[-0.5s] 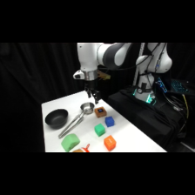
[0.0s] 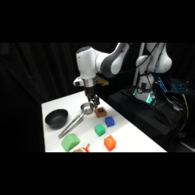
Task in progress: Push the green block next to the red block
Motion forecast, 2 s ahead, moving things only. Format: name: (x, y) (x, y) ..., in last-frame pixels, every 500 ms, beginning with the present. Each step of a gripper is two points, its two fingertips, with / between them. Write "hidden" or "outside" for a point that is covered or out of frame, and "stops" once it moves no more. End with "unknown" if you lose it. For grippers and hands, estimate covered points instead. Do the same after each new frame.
green block: (100, 130) (100, 130) (100, 130) (103, 134) (108, 139)
red-orange block: (110, 143) (110, 143) (110, 143) (110, 143) (113, 146)
robot gripper: (91, 104)/(96, 108) (95, 115)/(96, 116) (97, 122)/(98, 123) (102, 128)/(103, 128) (107, 132)/(108, 133)

